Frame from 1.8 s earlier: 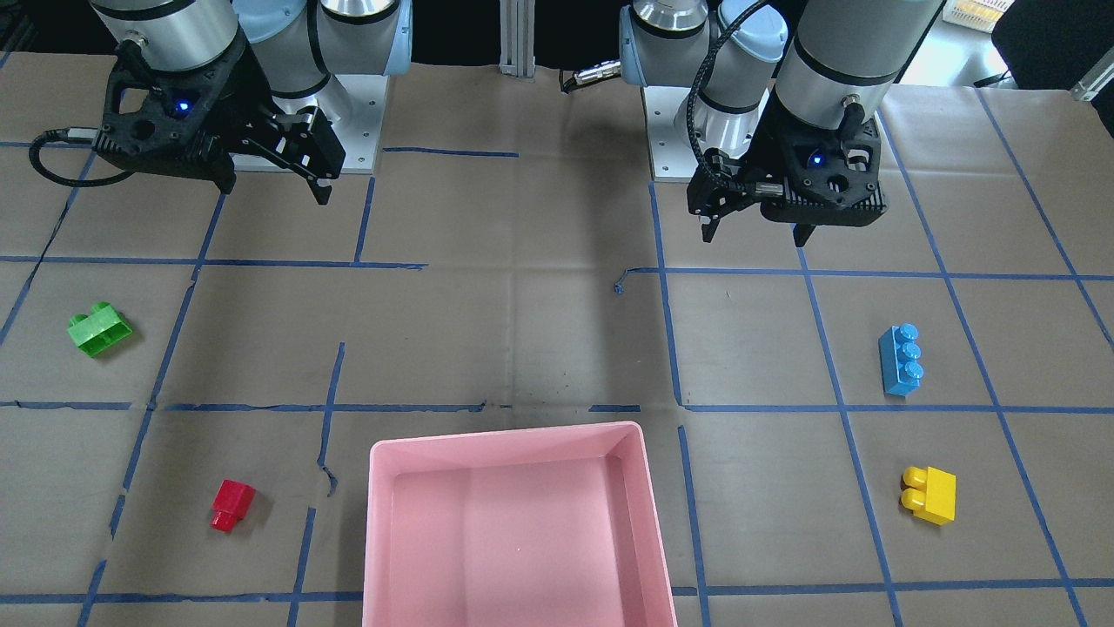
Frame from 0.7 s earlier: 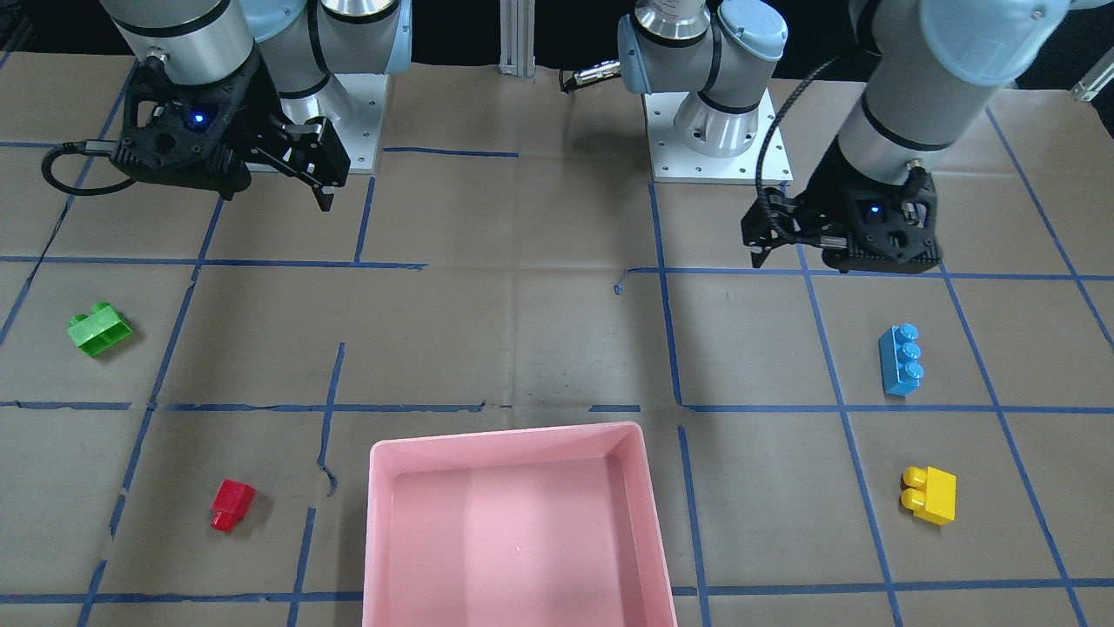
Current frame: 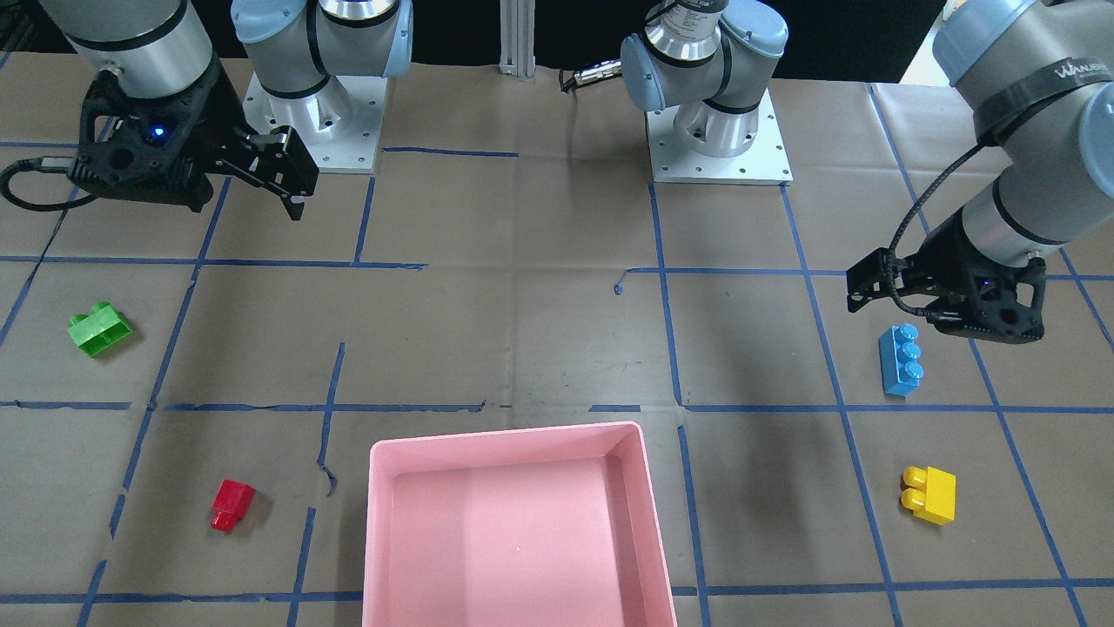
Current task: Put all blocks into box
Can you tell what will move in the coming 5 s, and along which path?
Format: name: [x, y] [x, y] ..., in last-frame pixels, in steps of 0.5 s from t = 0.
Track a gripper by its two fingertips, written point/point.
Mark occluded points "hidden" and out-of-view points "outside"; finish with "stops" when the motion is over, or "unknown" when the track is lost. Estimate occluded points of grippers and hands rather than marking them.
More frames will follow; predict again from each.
blue block: [900, 359] [900, 359] [900, 359] [900, 359] [900, 359] [876, 402] [780, 446] [658, 486] [573, 514] stops
green block: [99, 329] [99, 329] [99, 329] [99, 329] [99, 329] [99, 329] [96, 331] [91, 333] [67, 341] [52, 364] [125, 391]
robot's left gripper: [920, 317]/[849, 306] [945, 363]/[879, 346] [944, 375]/[883, 356] [925, 375]/[870, 357] [905, 374]/[883, 367] [906, 404]/[882, 395] [785, 467]/[759, 452] [638, 514]/[615, 493] [584, 521]/[558, 493] [626, 532]/[569, 477] [814, 515]/[738, 474]
robot's right gripper: [296, 218]/[206, 210] [171, 219]/[75, 232] [60, 205]/outside [37, 262]/outside [95, 311]/[28, 345] [119, 312]/[60, 347] [121, 307]/[66, 343] [118, 312]/[77, 339] [90, 321]/[44, 346] [57, 347]/outside [118, 379]/[50, 397]

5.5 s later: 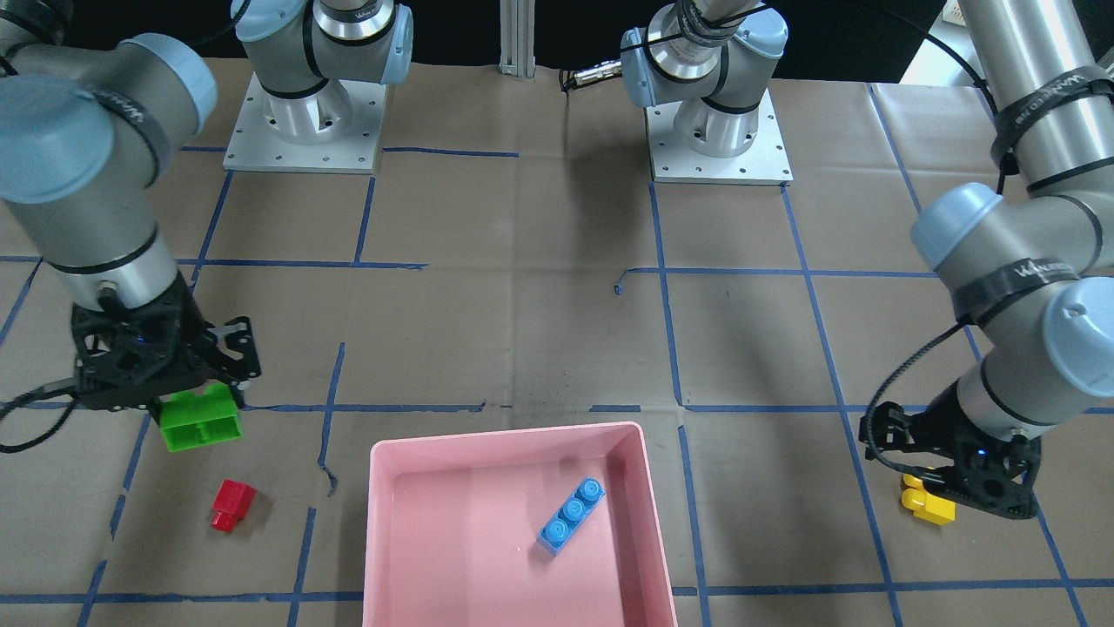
green block: [198, 418] [321, 482] [444, 546] [486, 568] stops
yellow block: [930, 493] [930, 493] [930, 493] [931, 496] [933, 500] [816, 504] [698, 509] [616, 523] [604, 556] stops
red block: [231, 505] [231, 505] [231, 505] [231, 505] [231, 505] [231, 505] [231, 505] [231, 506] [230, 509] [245, 512] [260, 516]
robot's left gripper: [956, 474]/[881, 453] [974, 477]/[906, 456] [966, 504]/[900, 482] [949, 502]/[896, 484] [937, 504]/[893, 489] [836, 518]/[788, 497] [678, 522]/[636, 491] [630, 525]/[587, 488] [646, 479]/[584, 430] [701, 374]/[621, 350] [759, 274]/[674, 265]
robot's right gripper: [270, 413]/[202, 430] [408, 487]/[344, 501] [471, 522]/[398, 534] [463, 508]/[383, 520] [371, 484]/[284, 498] [276, 496]/[189, 518] [246, 514]/[166, 529] [255, 505]/[187, 508] [255, 499]/[207, 501] [231, 512]/[203, 514] [218, 519]/[187, 521]

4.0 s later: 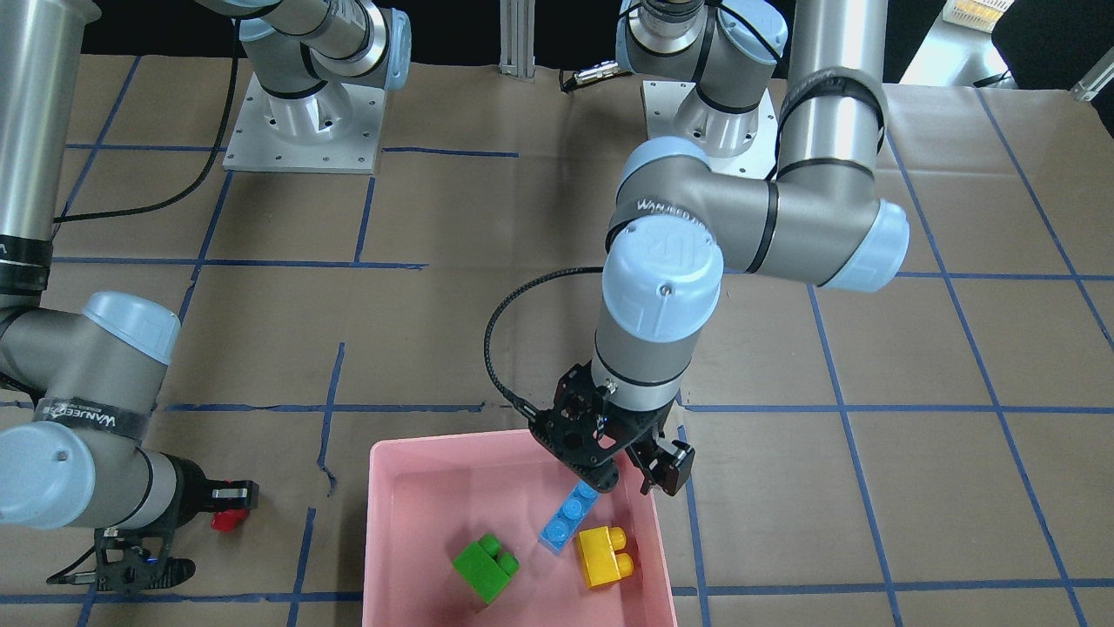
red block: [230, 509] [245, 512] [260, 516] [275, 519] [345, 522] [431, 528] [447, 534] [416, 542] stops
robot's left gripper: [646, 479]/[584, 430] [701, 374]/[621, 350] [759, 274]/[674, 265] [780, 247]/[697, 241] [781, 236]/[697, 229] [783, 233]/[699, 227] [786, 232]/[701, 225] stops
robot's right gripper: [255, 499]/[207, 501] [231, 512]/[203, 514] [218, 519]/[187, 521] [297, 510]/[264, 513] [438, 503]/[407, 504] [476, 520]/[421, 525] [465, 522]/[386, 532] [425, 517]/[343, 543] [334, 447]/[242, 465] [307, 303]/[215, 302] [319, 247]/[231, 239]

